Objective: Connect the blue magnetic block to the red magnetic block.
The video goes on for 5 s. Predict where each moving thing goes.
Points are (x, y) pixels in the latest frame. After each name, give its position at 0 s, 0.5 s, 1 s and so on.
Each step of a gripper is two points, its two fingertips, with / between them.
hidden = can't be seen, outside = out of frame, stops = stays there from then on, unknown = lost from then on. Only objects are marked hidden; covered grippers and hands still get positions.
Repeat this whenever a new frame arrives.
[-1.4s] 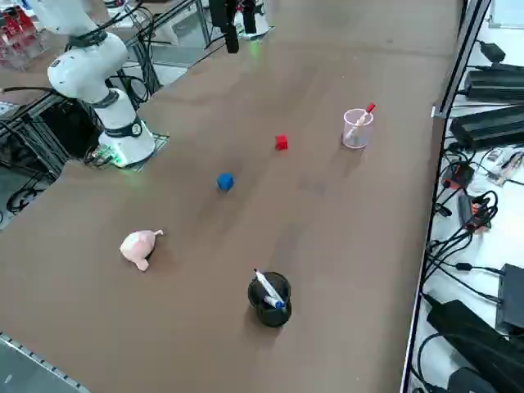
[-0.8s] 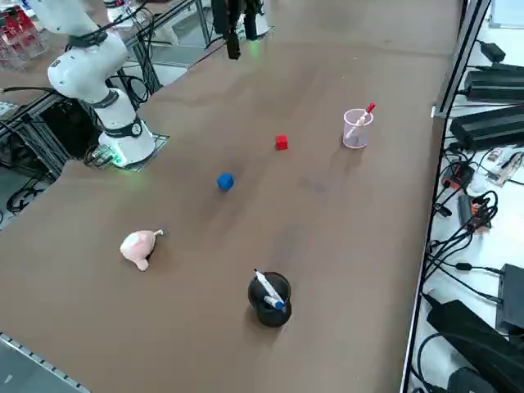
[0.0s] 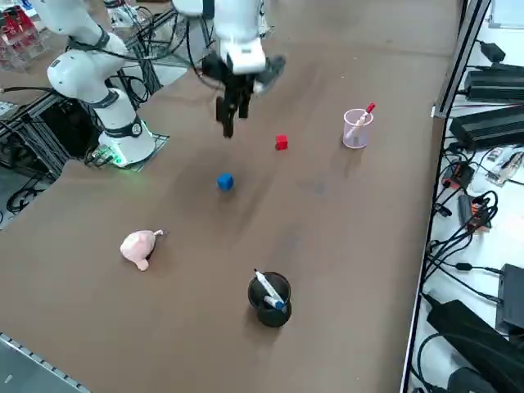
blue magnetic block: (225, 182) (225, 182) (225, 182) (225, 182) (225, 182) (225, 183) (241, 173) (256, 162) (262, 163) stops
gripper: (228, 137)/(244, 118) (217, 168)/(233, 150) (217, 180)/(232, 161) (217, 186)/(232, 169) (215, 190)/(229, 174) (218, 190)/(227, 179) (232, 186)/(238, 177) (252, 168)/(258, 159) (258, 165)/(263, 156) (259, 172)/(264, 163) (260, 175)/(268, 160)

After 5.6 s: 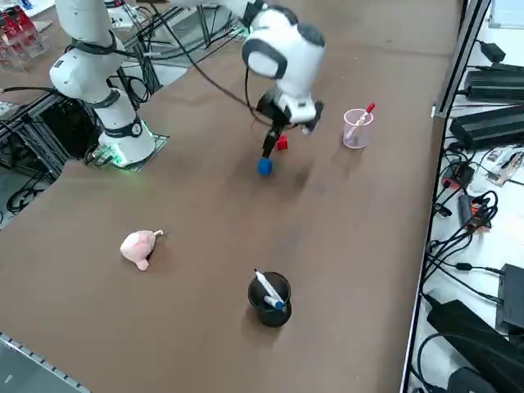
red magnetic block: (282, 142) (282, 142) (282, 142) (282, 142) (281, 142) (281, 142) (282, 138) (285, 128) (288, 118) (288, 122) (287, 130)
gripper: (266, 156)/(276, 138) (283, 132)/(287, 115) (282, 140)/(279, 127) (284, 143)/(278, 131) (282, 148)/(277, 136) (282, 151)/(277, 139) (281, 150)/(277, 142) (280, 148)/(279, 141) (281, 126)/(287, 121) (280, 123)/(292, 122) (286, 131)/(300, 132)

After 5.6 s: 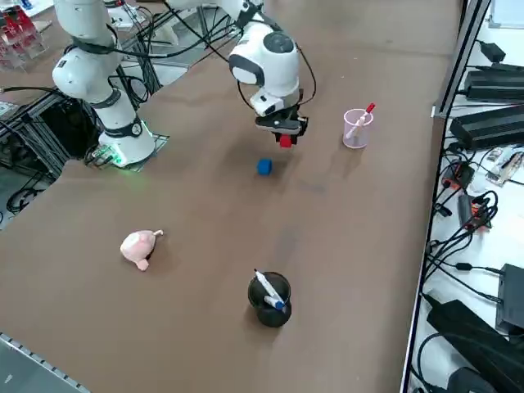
red magnetic block: (286, 140) (281, 147) (278, 150) (274, 154) (272, 156) (270, 156) (269, 156) (268, 156) (268, 156) (269, 157) (272, 158)
gripper: (280, 141)/(293, 143) (277, 148)/(289, 150) (271, 153)/(284, 155) (268, 156)/(280, 158) (267, 157)/(280, 159) (267, 158)/(279, 161) (267, 158)/(279, 161) (263, 158)/(275, 161) (261, 158)/(274, 161) (262, 153)/(286, 158) (272, 131)/(299, 131)

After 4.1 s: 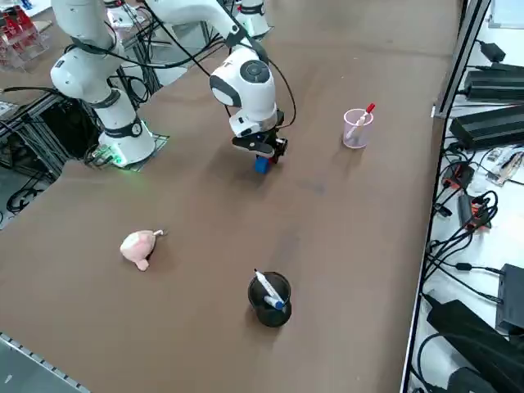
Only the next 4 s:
gripper: (260, 157)/(275, 161) (265, 150)/(291, 153) (272, 125)/(301, 124) (274, 105)/(302, 98) (273, 89)/(296, 76) (255, 83)/(275, 66) (259, 58)/(276, 41) (240, 48)/(254, 31) (234, 47)/(247, 29)

